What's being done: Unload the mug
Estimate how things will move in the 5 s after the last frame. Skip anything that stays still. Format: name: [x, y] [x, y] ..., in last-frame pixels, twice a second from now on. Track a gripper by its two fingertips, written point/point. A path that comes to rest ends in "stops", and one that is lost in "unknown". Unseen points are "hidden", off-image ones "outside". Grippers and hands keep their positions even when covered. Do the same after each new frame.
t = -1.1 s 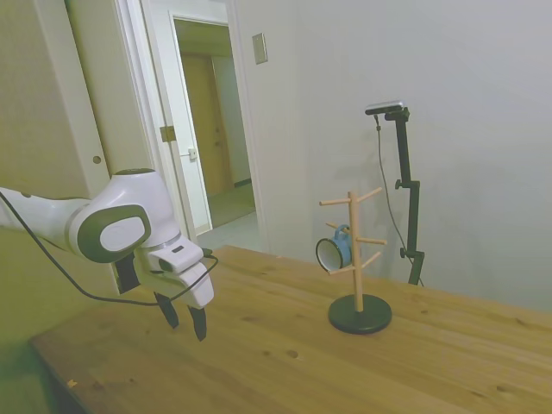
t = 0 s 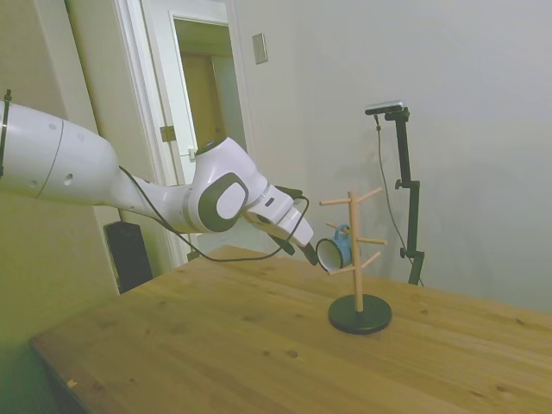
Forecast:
blue mug: [336, 251] [336, 251] [336, 251] [336, 251] [336, 251] [335, 249] [332, 244] [322, 236] [271, 246] [258, 273] [256, 303]
gripper: [314, 262]/[293, 253] [330, 254]/[309, 245] [341, 254]/[321, 245] [339, 254]/[321, 246] [333, 252]/[323, 248] [326, 251]/[324, 250] [322, 244]/[322, 244] [312, 233]/[312, 233] [265, 238]/[265, 238] [217, 274]/[217, 274] [236, 313]/[236, 313]

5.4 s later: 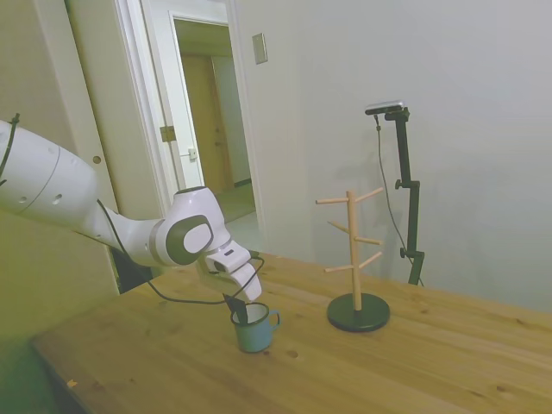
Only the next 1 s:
gripper: [244, 322]/[244, 322] [244, 321]/[243, 320] [248, 311]/[237, 306]

